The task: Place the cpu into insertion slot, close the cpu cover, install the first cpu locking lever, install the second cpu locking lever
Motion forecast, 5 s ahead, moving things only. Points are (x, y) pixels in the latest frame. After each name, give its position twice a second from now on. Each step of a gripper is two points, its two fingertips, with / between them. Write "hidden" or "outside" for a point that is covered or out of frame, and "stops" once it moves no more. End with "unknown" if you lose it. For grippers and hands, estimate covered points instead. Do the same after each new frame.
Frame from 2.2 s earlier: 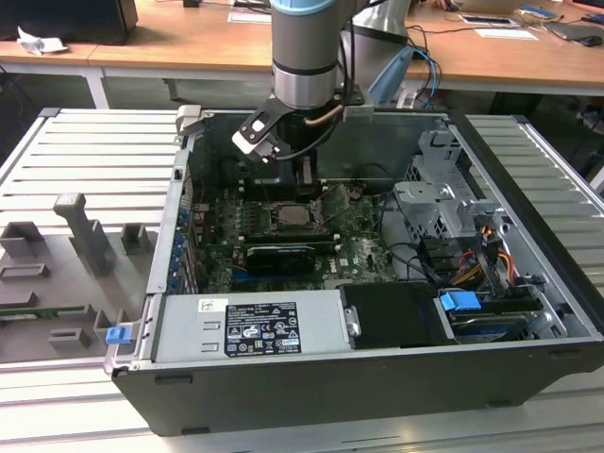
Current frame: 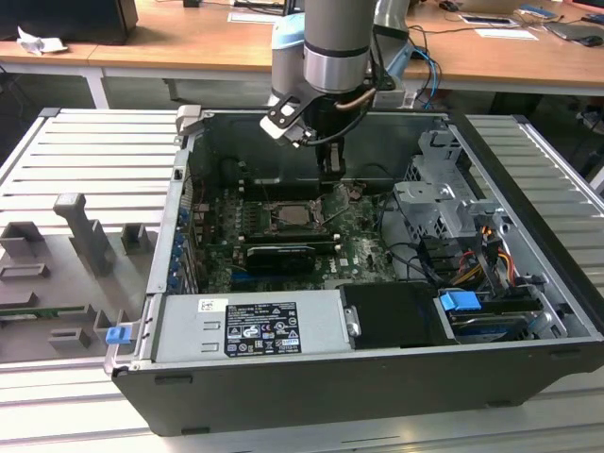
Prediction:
gripper: (327, 193)/(327, 193) (336, 193)/(336, 193) (342, 193)/(341, 193) (346, 193)/(346, 193) (351, 193)/(351, 192) (358, 193)/(358, 193) (360, 195)/(360, 195) (351, 198)/(351, 198) (350, 199)/(350, 198) (347, 199)/(347, 198) (343, 199)/(343, 198)

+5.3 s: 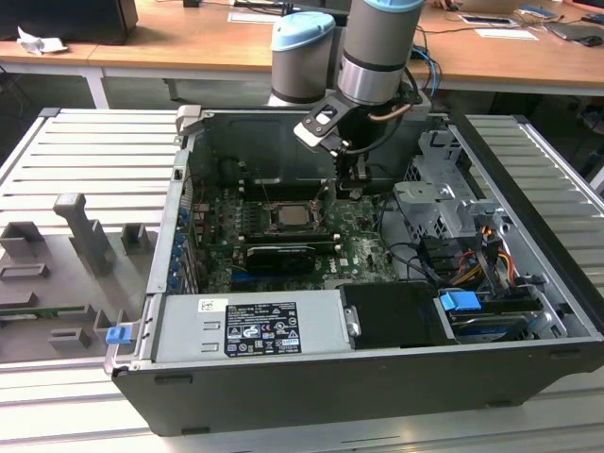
metal CPU socket cover: (324, 201) (321, 200) (318, 200) (314, 200) (309, 205) (303, 210) (298, 215) stops
gripper: (341, 199)/(341, 198) (337, 199)/(337, 199) (331, 199)/(331, 199) (325, 199)/(325, 199) (316, 200)/(316, 199) (309, 201)/(309, 201) (303, 202)/(303, 202) (300, 203)/(300, 203) stops

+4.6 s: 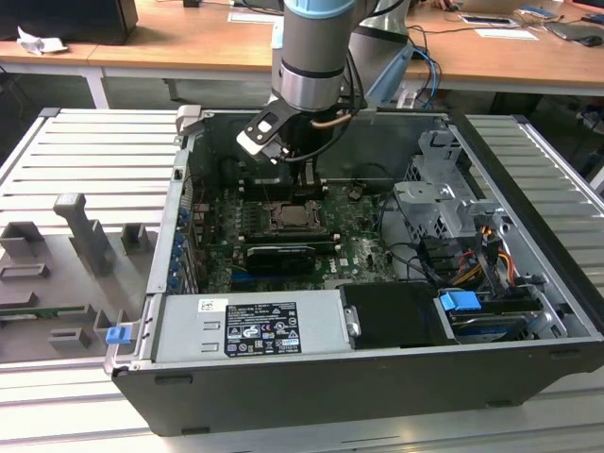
gripper: (298, 204)/(298, 204) (298, 203)/(298, 203) (299, 196)/(299, 196) stops

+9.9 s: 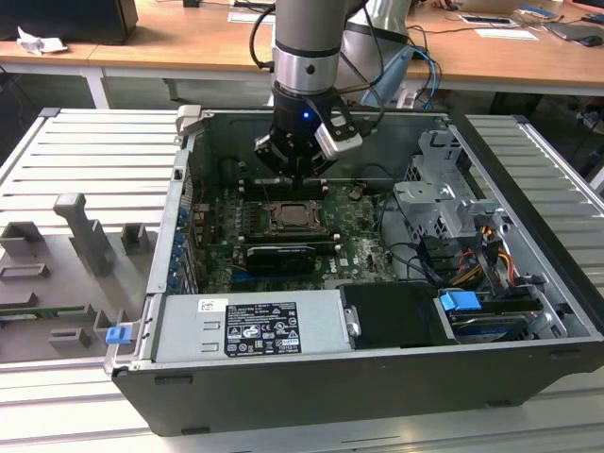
gripper: (297, 197)/(296, 197) (289, 197)/(289, 197) (283, 196)/(283, 196) (282, 194)/(281, 194) (281, 194)/(280, 194) (278, 194)/(278, 194) (273, 195)/(272, 195) (265, 195)/(264, 195) (261, 194)/(260, 194) (258, 194)/(257, 194) (256, 191)/(255, 191)

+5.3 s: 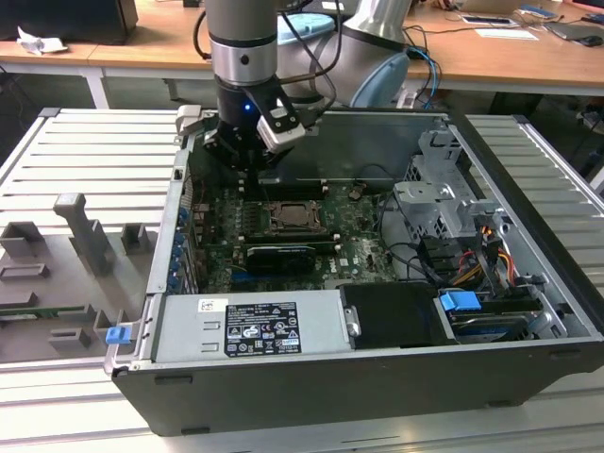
thin metal CPU locking lever: (265, 193) (265, 193) (265, 193) (265, 193) (265, 193) (266, 192) (268, 191) (278, 192) (289, 193) stops
gripper: (253, 191)/(252, 191) (249, 190)/(249, 190) (247, 188)/(247, 188) (247, 183)/(247, 183) (249, 180)/(248, 180) (254, 179)/(253, 179) (261, 179)/(260, 179) (270, 179)/(269, 179) (280, 180)/(279, 180) (285, 179)/(285, 179) (285, 180)/(284, 180)

